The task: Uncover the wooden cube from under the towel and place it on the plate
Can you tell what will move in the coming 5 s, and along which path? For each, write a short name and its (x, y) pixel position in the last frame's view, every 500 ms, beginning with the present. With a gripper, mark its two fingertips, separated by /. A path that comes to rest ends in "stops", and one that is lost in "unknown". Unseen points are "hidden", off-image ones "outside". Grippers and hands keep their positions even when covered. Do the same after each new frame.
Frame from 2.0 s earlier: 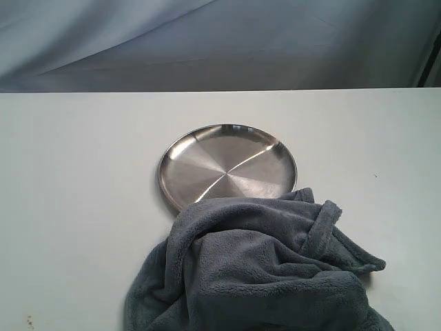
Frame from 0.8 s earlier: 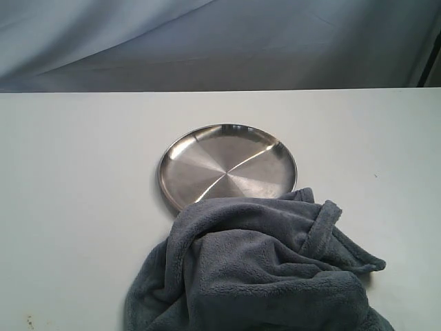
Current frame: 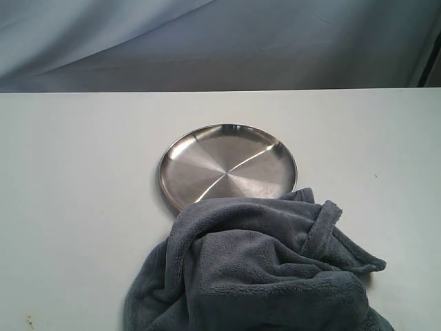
robot's left gripper: outside outside outside outside (228, 326)/(228, 326) (261, 273)/(262, 273) (225, 193)/(225, 193) (128, 239)/(128, 239) outside outside (95, 299)/(146, 317)

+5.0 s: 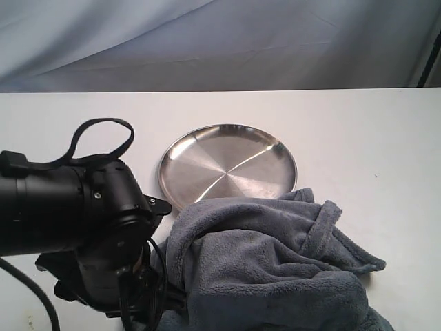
grey towel: (256, 268) (256, 268) (256, 268) (262, 266) (276, 261) (294, 252) (331, 240) (347, 255) (346, 265) (342, 254) (338, 251)
robot's left gripper: (95, 299)/(146, 317) (108, 300)/(154, 313) (141, 317)/(143, 317) (151, 285)/(153, 285) (204, 205)/(206, 204) (266, 121)/(268, 120) outside outside outside (394, 299)/(426, 316) (363, 297)/outside

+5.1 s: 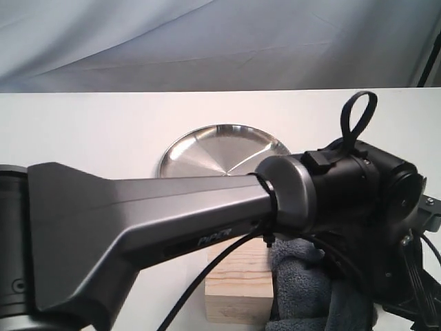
wooden cube: (239, 281) (239, 281) (239, 281) (239, 281) (239, 281) (239, 281) (239, 281) (239, 281) (240, 281) (241, 281) (231, 272)
robot's left gripper: (362, 296)/outside (369, 281)/outside (355, 225)/(408, 301) (322, 124)/(350, 204) (250, 200)/(267, 273) (245, 207)/(250, 276) (240, 246)/(244, 310) (243, 264)/(247, 326) (243, 266)/(247, 326) (242, 267)/(247, 326) (230, 268)/(245, 325)

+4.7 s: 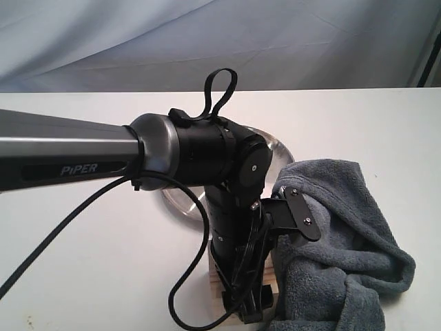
wooden cube: (243, 280) (222, 267) (204, 253) (201, 231) (207, 197) (214, 163) (211, 164) (207, 165) stops
robot's left gripper: (239, 266)/(251, 324) (218, 275)/outside (199, 235)/(228, 287) (180, 221)/(225, 249) (197, 173)/(244, 190) (203, 157)/(246, 166) (189, 164)/(229, 175) (189, 163)/(231, 175) (189, 145)/(232, 157) (197, 113)/(201, 115) (145, 78)/(145, 78)

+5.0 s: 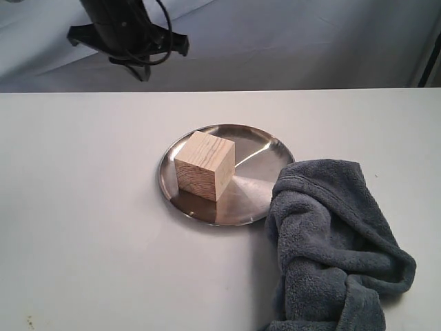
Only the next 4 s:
robot's left gripper: (145, 78)/(145, 78) (27, 118)/(27, 118) outside outside outside outside outside outside outside

